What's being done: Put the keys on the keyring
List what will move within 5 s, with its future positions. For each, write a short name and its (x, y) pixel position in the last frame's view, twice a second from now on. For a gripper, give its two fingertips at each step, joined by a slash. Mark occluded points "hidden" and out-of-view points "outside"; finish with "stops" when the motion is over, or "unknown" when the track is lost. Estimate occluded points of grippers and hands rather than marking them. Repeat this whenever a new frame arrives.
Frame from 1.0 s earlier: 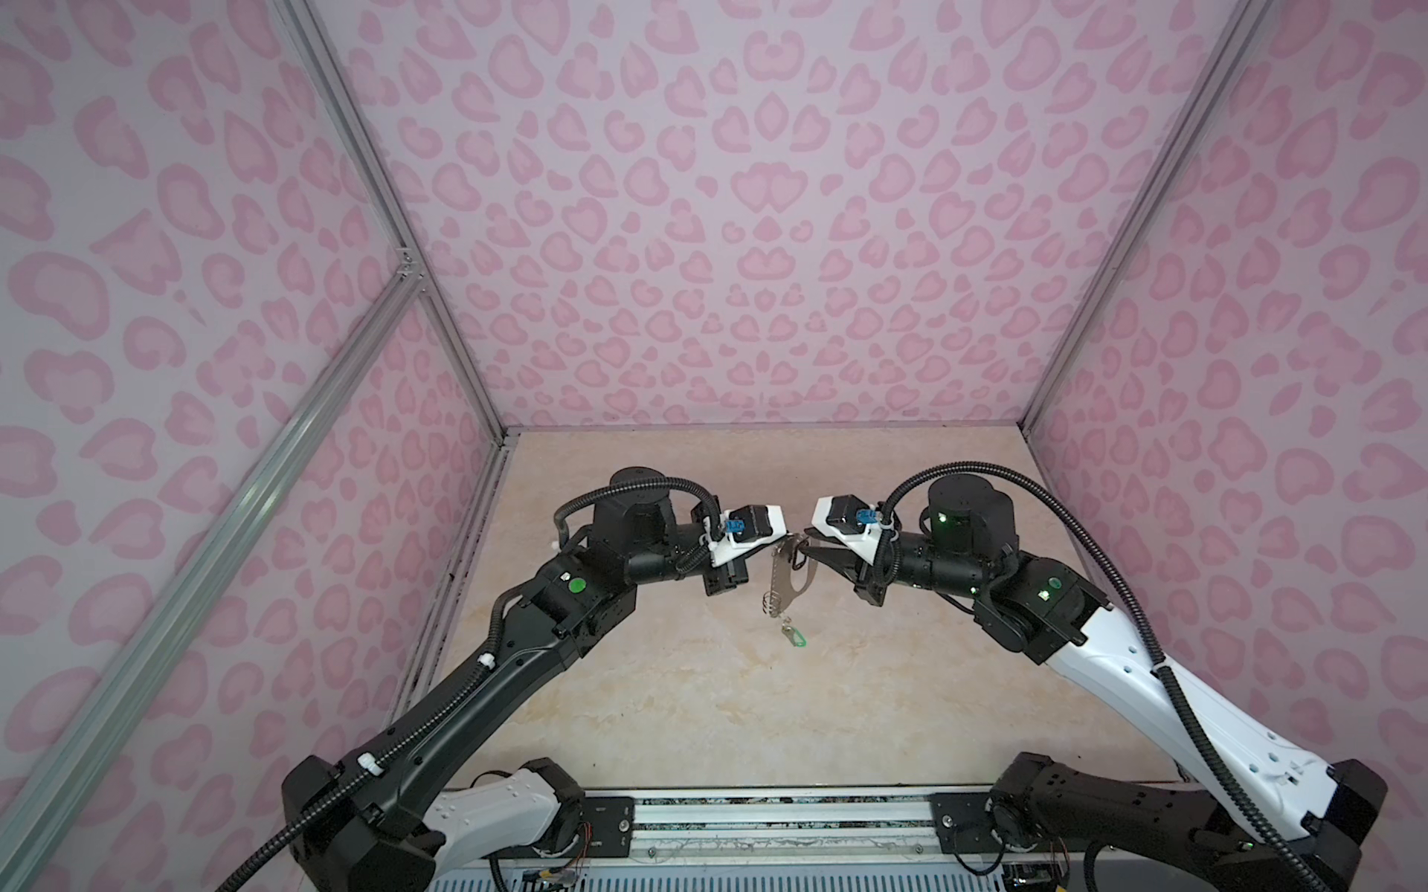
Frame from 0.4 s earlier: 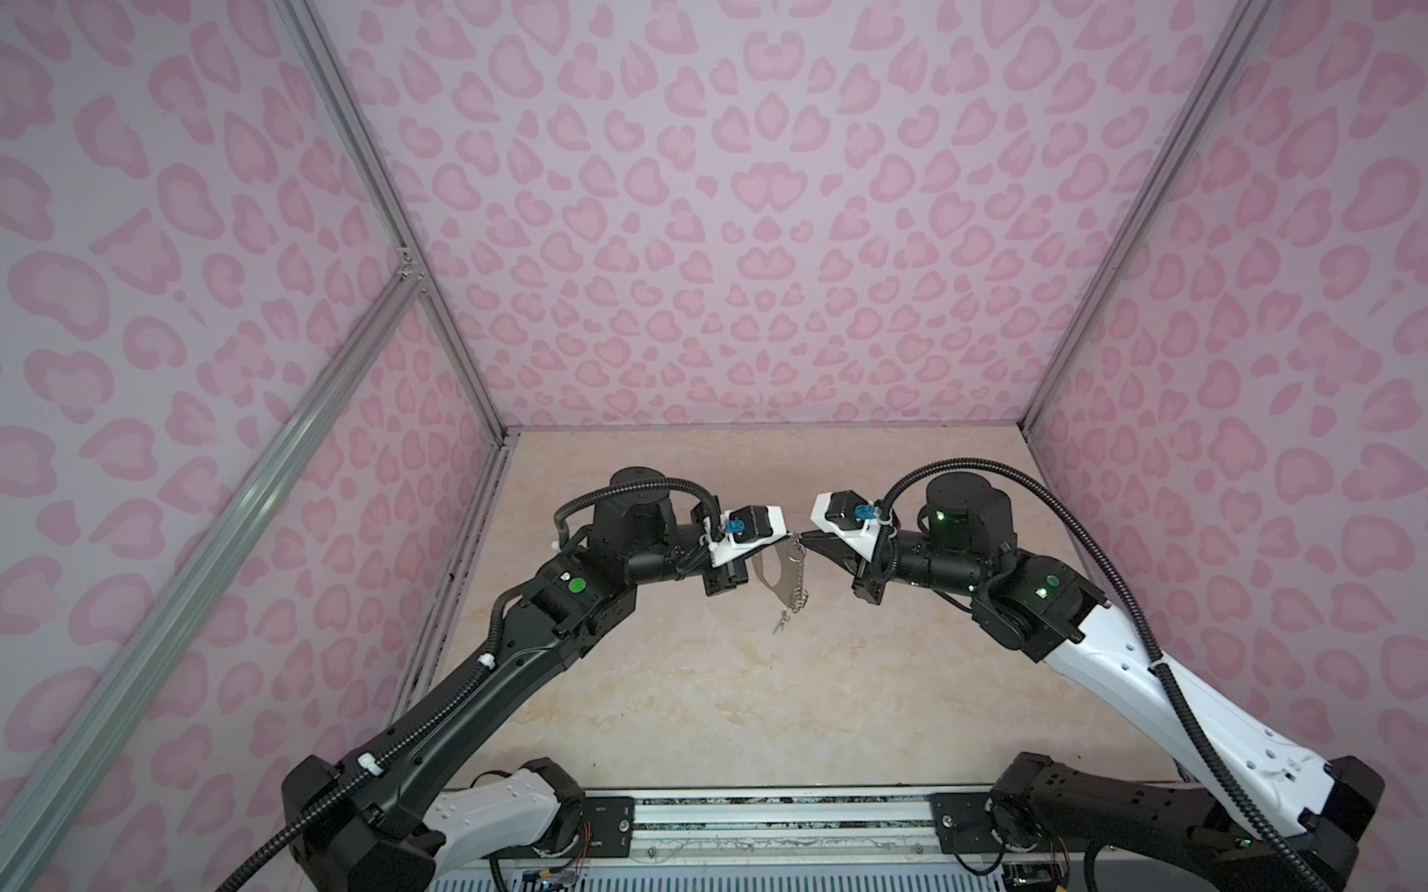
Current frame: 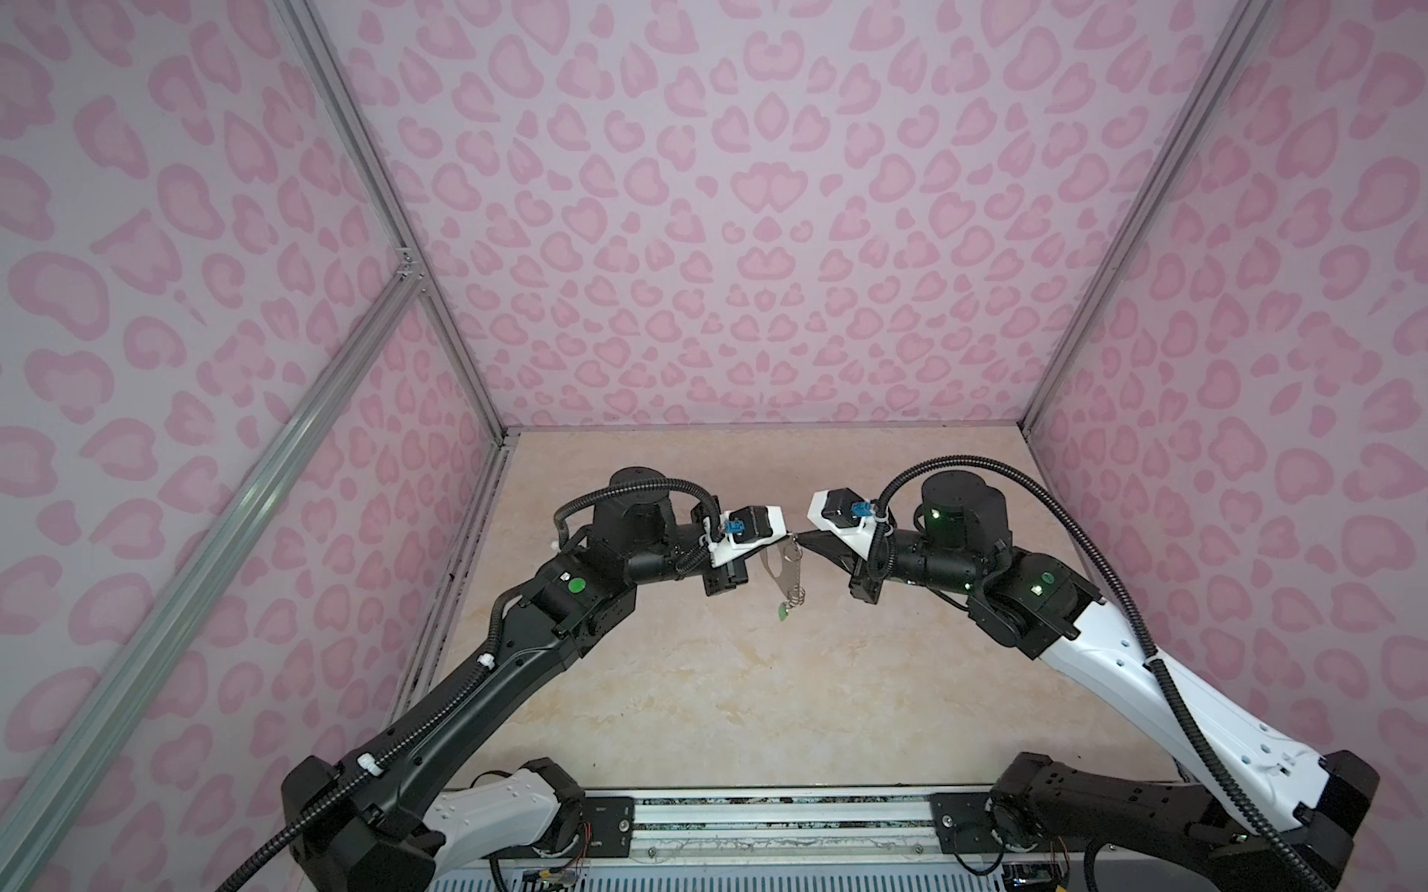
key with green tag: (785, 611) (787, 614) (792, 620) (785, 622) (783, 621) (794, 615) (763, 588) (781, 633) (781, 609) (783, 600) (772, 633)
robot's right gripper: (799, 539)/(800, 538) (798, 544)/(798, 543) (811, 561)/(820, 541) (790, 570)/(796, 549) (795, 578)/(800, 556) (794, 577)/(797, 560) (791, 560)/(791, 558) (804, 554)/(804, 552) stops

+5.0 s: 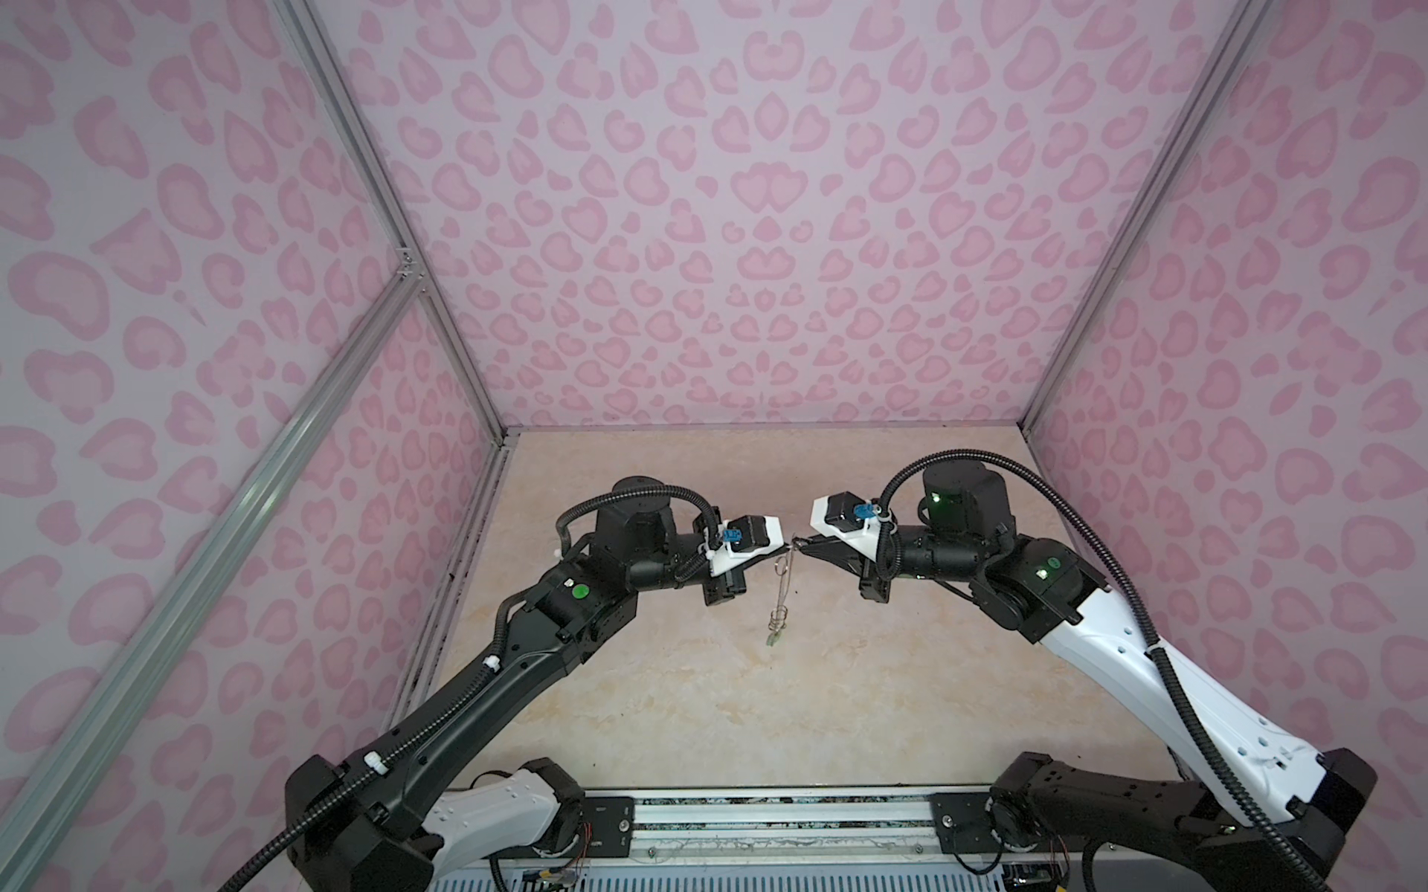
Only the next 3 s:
flat metal keyring plate: (783, 586) (790, 598) (717, 580) (735, 601) (763, 604) stops
key with green tag: (772, 633) (781, 660) (698, 610) (686, 631) (707, 620) stops
key with black tag: (801, 544) hidden hidden hidden (828, 609) stops
robot's left gripper: (787, 548)/(787, 548) (734, 527)/(745, 547) (656, 528)/(682, 547) (659, 541)/(684, 559) (654, 533)/(702, 570) (560, 560)/(615, 561) (564, 546)/(616, 549)
robot's right gripper: (801, 548)/(801, 547) (794, 555)/(794, 553) (740, 557)/(740, 556) (794, 594)/(794, 594) (851, 620)/(857, 592) (900, 587)/(948, 564) (927, 548)/(982, 544)

